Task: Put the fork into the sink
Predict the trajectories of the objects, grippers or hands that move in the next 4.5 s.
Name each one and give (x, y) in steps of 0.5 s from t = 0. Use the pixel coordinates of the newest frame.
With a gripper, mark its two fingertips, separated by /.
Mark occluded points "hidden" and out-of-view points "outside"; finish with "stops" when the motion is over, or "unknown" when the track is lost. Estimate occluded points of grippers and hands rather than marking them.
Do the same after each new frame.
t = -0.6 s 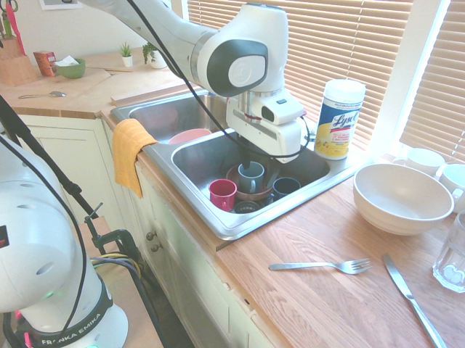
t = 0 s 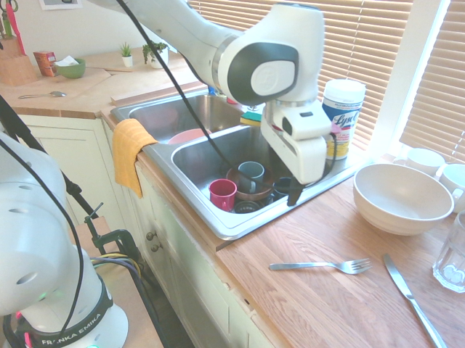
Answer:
silver fork: (320, 266) (320, 266) (320, 266) (320, 264) (318, 257) (307, 235) (278, 169) (269, 149) (254, 163) (259, 187)
gripper: (294, 205)/(279, 182) (322, 263)/(308, 230) (324, 272)/(310, 239) (323, 265)/(313, 241) (321, 261)/(315, 245) (318, 260)/(318, 259) (301, 177)/(301, 177) (271, 142)/(271, 142) (259, 161)/(259, 161) (262, 186)/(262, 186)

